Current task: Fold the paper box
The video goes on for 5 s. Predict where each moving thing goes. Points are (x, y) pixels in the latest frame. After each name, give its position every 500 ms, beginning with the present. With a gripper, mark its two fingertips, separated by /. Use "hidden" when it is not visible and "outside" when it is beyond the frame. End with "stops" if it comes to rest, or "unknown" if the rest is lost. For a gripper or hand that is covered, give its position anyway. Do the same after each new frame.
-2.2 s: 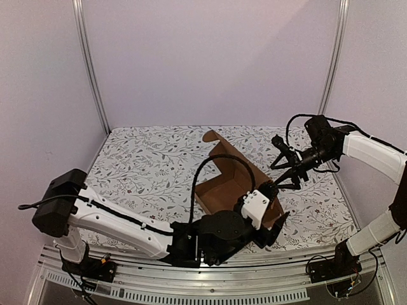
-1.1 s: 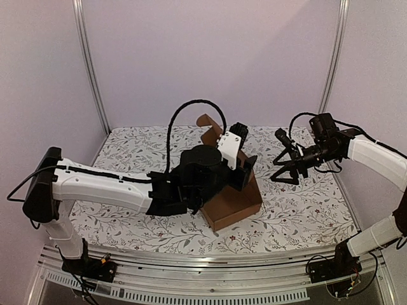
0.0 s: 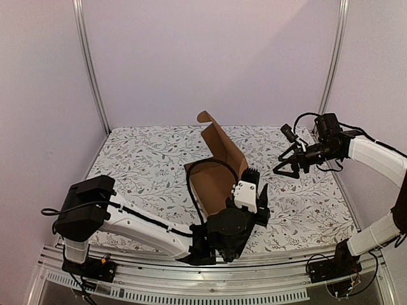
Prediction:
brown cardboard box: (218, 174) (218, 173) (223, 171) (234, 164) (240, 155) (244, 152) (248, 161) (251, 181) (249, 179) (245, 177) (242, 174)
robot's left gripper: (254, 181)/(266, 184) (253, 179)/(260, 180) (256, 183)/(256, 183) (265, 175)/(265, 175) (260, 142)/(260, 142) (259, 128)/(259, 128) (260, 146)/(260, 146) (270, 185)/(270, 185) (270, 189)/(270, 189) (263, 188)/(263, 190) (259, 182)/(260, 192)
robot's right gripper: (275, 170)/(280, 159) (276, 169)/(280, 159) (277, 168)/(282, 158) (277, 173)/(281, 164) (279, 174)/(283, 166) (279, 176)/(284, 169) (286, 166)/(291, 164) (286, 156)/(295, 158) (267, 160)/(274, 159) stops

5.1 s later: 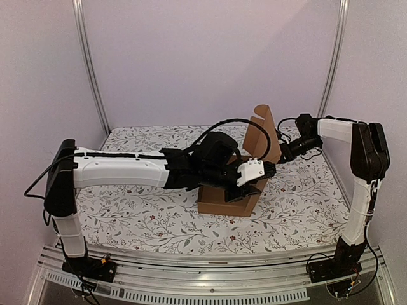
brown cardboard box: (242, 174) (243, 170) (244, 167) (245, 164) (245, 161) (248, 163) (252, 176) (257, 188) (269, 201) (281, 214) (291, 226)
robot's left gripper: (259, 183)/(260, 192) (255, 192)/(255, 192) (254, 182)/(254, 184) (250, 176)/(250, 177) (246, 181)/(247, 185) (223, 151)/(230, 159) (210, 145)/(219, 147) (221, 189)/(225, 190) (243, 223)/(250, 230) (253, 204)/(259, 208) (253, 205)/(258, 208)
robot's right gripper: (266, 162)/(272, 161) (266, 163)/(273, 162) (266, 160)/(271, 159) (265, 161)/(270, 162) (277, 164)/(282, 165) (284, 158)/(290, 155) (282, 147)/(289, 145) (282, 133)/(292, 133) (271, 134)/(280, 138) (304, 124)/(314, 127) (305, 130)/(316, 131)

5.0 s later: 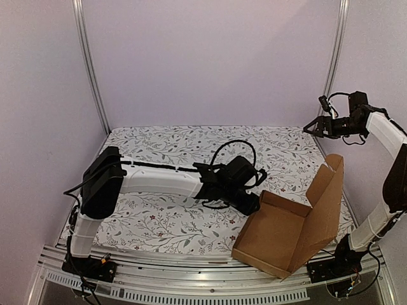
brown cardboard box: (293, 227) (272, 215) (250, 200) (238, 188) (240, 186) (240, 186) (241, 187) (242, 188) (240, 180) (237, 173) (231, 172)
robot's left gripper: (252, 205)/(258, 208) (248, 206)/(248, 206) (196, 192)/(196, 192) (189, 198)/(200, 193) (200, 149)/(217, 161) (215, 138)/(224, 150) (226, 143)/(228, 147) (223, 152)/(223, 152) (215, 146)/(215, 146) (221, 135)/(221, 135) (219, 138)/(219, 138)
robot's right gripper: (305, 129)/(316, 131) (306, 130)/(318, 131) (307, 129)/(320, 132) (307, 138)/(318, 139) (297, 177)/(299, 166) (296, 196)/(292, 176) (281, 189)/(279, 170) (280, 193)/(278, 174) (282, 198)/(275, 177) (274, 195)/(267, 178) (263, 181)/(265, 168)

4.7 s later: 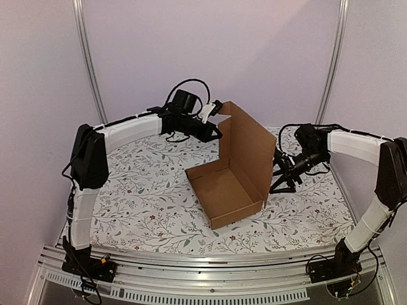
brown cardboard box: (235, 172) (229, 173) (226, 170) (219, 171) (213, 173) (208, 181) (206, 187) (206, 187) (206, 187) (205, 190) (202, 197)
robot's left gripper: (221, 136)/(221, 136) (219, 138)/(219, 138) (213, 137)/(213, 137) (205, 136)/(205, 136) (197, 143)/(197, 143) (189, 154)/(189, 154) (181, 185)/(183, 188) (169, 172)/(175, 178) (175, 136)/(189, 136) (141, 199)/(152, 196) (126, 202)/(136, 198)
robot's right gripper: (270, 191)/(265, 176) (261, 178)/(264, 166) (259, 185)/(258, 168) (248, 177)/(254, 164) (245, 182)/(250, 168) (243, 192)/(245, 173) (243, 197)/(242, 175) (246, 197)/(244, 173) (256, 191)/(250, 166) (242, 136)/(244, 116) (208, 193)/(209, 175)

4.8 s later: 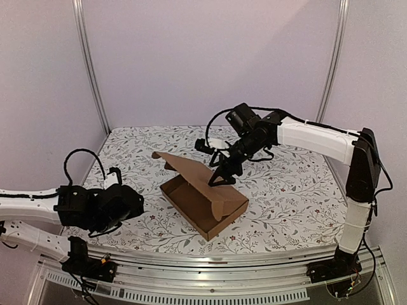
brown cardboard box: (203, 195) (200, 201) (199, 203) (199, 203) (199, 205) (208, 195) (211, 193) (212, 193) (213, 193) (217, 193) (219, 193)
robot's left gripper: (133, 203)/(143, 199) (122, 191)/(135, 187) (122, 169)/(141, 167) (174, 163)/(185, 166) (175, 179)/(182, 182) (170, 164)/(181, 169) (162, 183)/(176, 186) (166, 193)/(183, 195) (177, 177)/(192, 182) (185, 185)/(196, 189) (169, 194)/(182, 197)
robot's right gripper: (211, 183)/(212, 165) (210, 201)/(212, 182) (212, 202)/(214, 182) (223, 203)/(226, 182) (228, 206)/(231, 186) (239, 189)/(245, 172) (253, 175)/(258, 154) (253, 190)/(257, 172) (252, 195)/(255, 178) (252, 197)/(255, 180) (255, 191)/(259, 172)

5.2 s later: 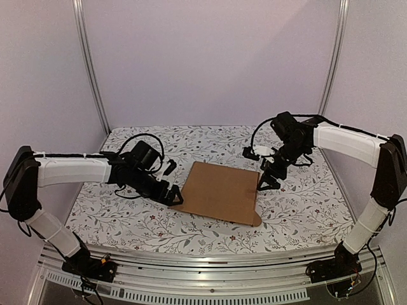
brown cardboard box: (219, 193) (219, 193) (219, 193) (219, 193) (221, 192) (222, 193) (229, 196) (238, 199) (244, 201) stops
robot's left gripper: (164, 198)/(183, 203) (155, 199)/(169, 212) (165, 205)/(175, 217) (176, 204)/(180, 209) (176, 199)/(181, 204) (178, 207)/(181, 210) (186, 210)/(187, 210) (192, 207)/(192, 207) (193, 213)/(193, 213) (190, 218)/(194, 220) (182, 206)/(193, 214)
robot's right gripper: (259, 188)/(263, 169) (260, 187)/(265, 169) (260, 188)/(264, 171) (260, 190)/(265, 174) (253, 164)/(259, 152) (246, 178)/(251, 172) (247, 179)/(253, 173) (247, 179)/(253, 174) (246, 180)/(253, 174) (246, 180)/(253, 175) (255, 168)/(261, 159)

